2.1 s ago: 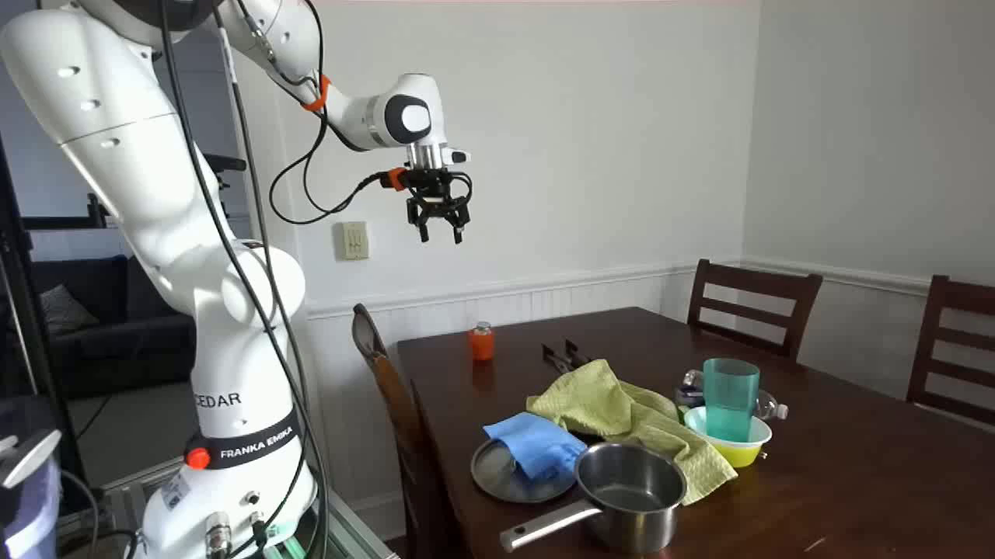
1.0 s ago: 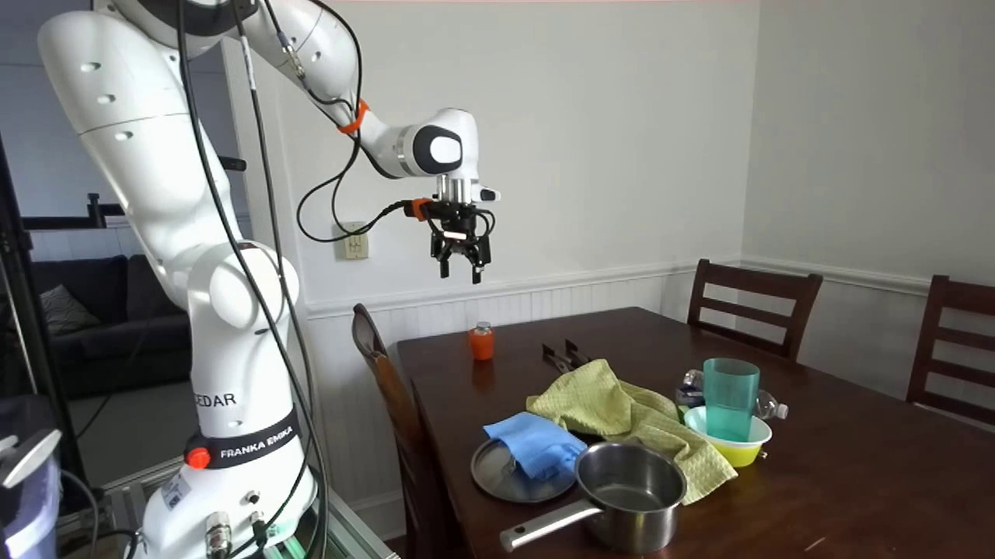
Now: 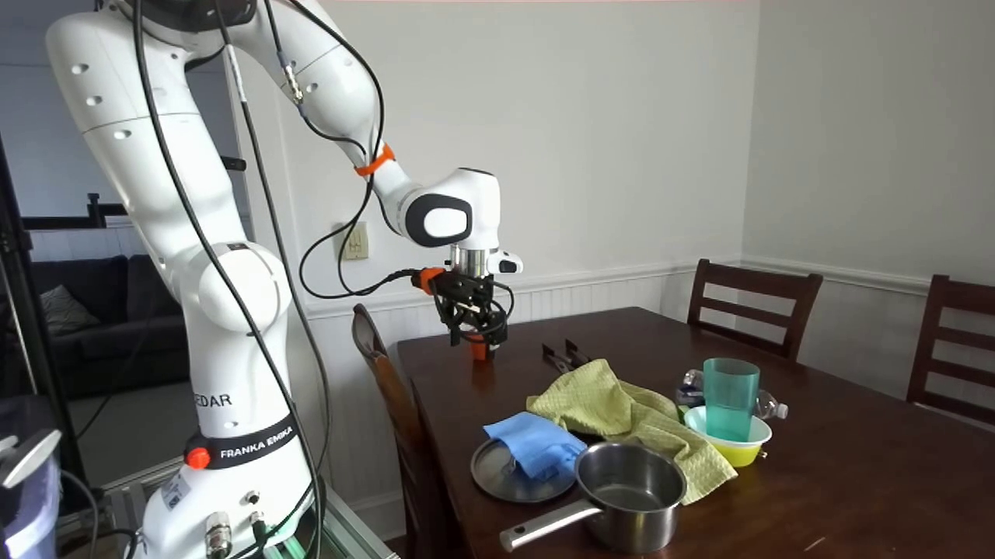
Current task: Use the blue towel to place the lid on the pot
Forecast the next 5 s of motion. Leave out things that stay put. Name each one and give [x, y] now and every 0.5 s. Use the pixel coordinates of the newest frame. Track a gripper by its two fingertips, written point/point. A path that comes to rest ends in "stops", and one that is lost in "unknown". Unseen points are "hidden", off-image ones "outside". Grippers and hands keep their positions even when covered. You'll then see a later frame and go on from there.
gripper: [489, 359]/[458, 346] [491, 368]/[460, 353] [512, 407]/[478, 390] [534, 434]/[497, 418] [534, 449]/[496, 433] [527, 461]/[499, 447] [534, 458]/[496, 441] [542, 439]/[504, 423] [545, 431]/[507, 413] [544, 438]/[505, 417] [539, 450]/[500, 428]

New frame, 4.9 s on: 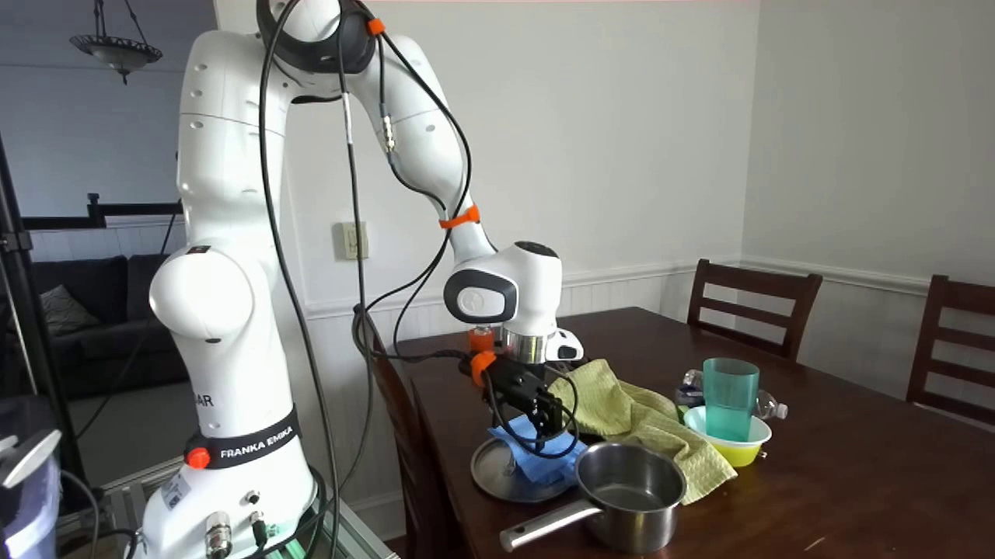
blue towel: [539, 447] [539, 446] [539, 446] [538, 448] [538, 448] [539, 448] [539, 447] [541, 451] [547, 448] [555, 439] [563, 429]
round pot lid: [522, 467] [522, 467] [522, 467] [522, 467] [522, 467] [522, 467] [522, 467] [523, 467] [527, 461] [531, 448] [536, 435]
gripper: [538, 448]/[499, 427] [543, 442]/[503, 420] [549, 442]/[509, 420] [540, 451]/[500, 428] [537, 453]/[498, 430] [542, 450]/[503, 428] [549, 450]/[509, 427] [540, 454]/[505, 434] [527, 455]/[514, 447] [526, 450]/[521, 448] [542, 433]/[537, 431]

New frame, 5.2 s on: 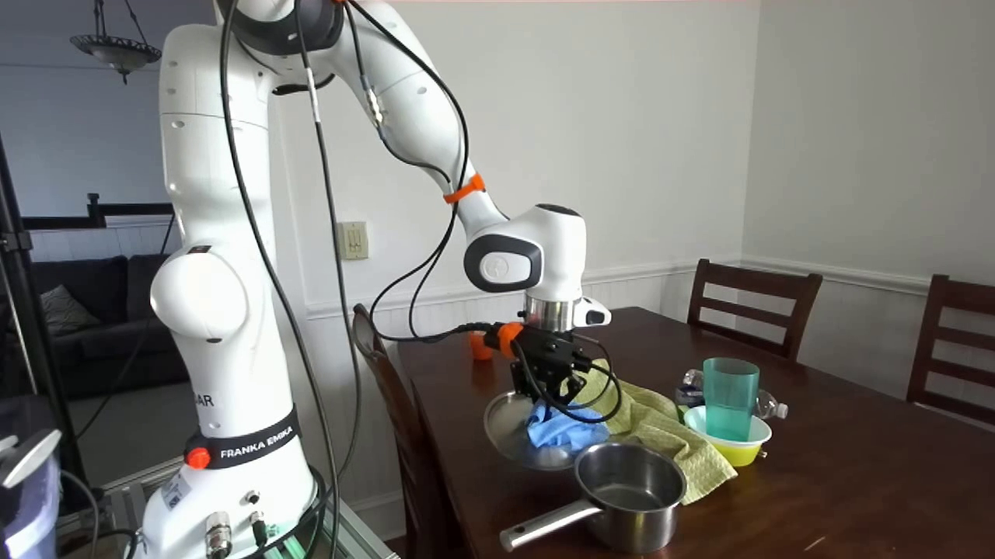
blue towel: [566, 425] [567, 415] [562, 411] [577, 409] [615, 425] [637, 447] [653, 467] [660, 469] [666, 473] stops
round pot lid: [538, 430] [538, 414] [533, 409] [546, 411] [580, 431] [601, 453] [615, 473] [624, 473] stops
gripper: [547, 421]/[542, 419] [551, 406]/[546, 404] [543, 402]/[538, 400] [558, 401]/[553, 399] [595, 415]/[590, 414] [612, 444]/[607, 442] [627, 459]/[621, 457] [634, 457]/[628, 455] [645, 460]/[621, 452] [655, 457]/[614, 444] [659, 453]/[614, 439]

